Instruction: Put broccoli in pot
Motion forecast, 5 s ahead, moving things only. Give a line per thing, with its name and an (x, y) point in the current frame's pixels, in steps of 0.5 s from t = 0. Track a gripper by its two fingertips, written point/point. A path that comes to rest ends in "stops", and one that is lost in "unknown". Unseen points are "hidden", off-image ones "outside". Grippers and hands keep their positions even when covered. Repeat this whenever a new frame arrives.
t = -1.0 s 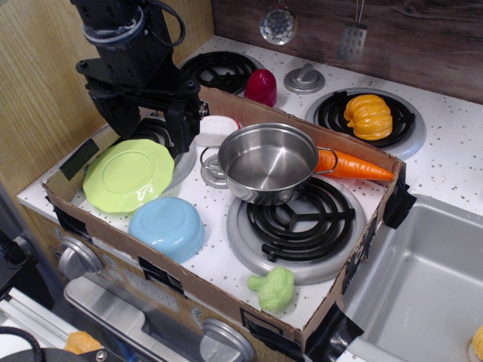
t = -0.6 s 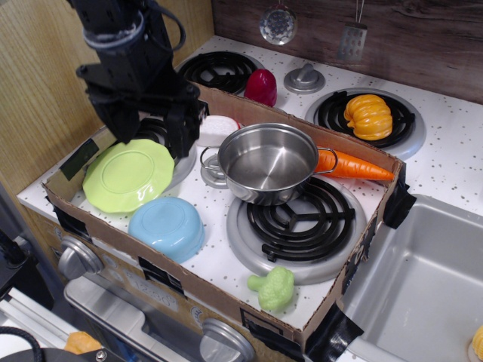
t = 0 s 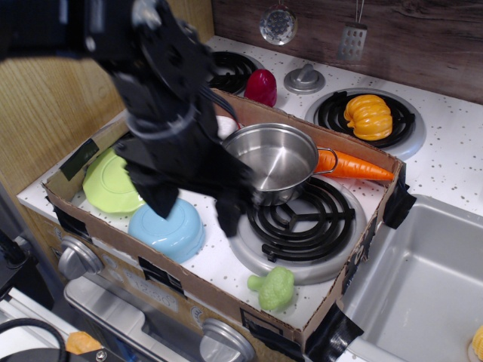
green toy broccoli: (273, 288) (273, 288) (273, 288) (273, 288) (275, 289) (269, 262) (254, 190) (247, 152) (251, 140) (279, 151) (277, 154)
black gripper: (163, 217)/(230, 236) (210, 266)/(275, 288) (245, 289)/(306, 313) (247, 285)/(303, 306) (250, 299)/(299, 315) (242, 271)/(290, 290) (225, 198)/(273, 214) (220, 159)/(264, 174) (227, 147)/(269, 161) (231, 139)/(277, 154) (232, 137)/(278, 153)

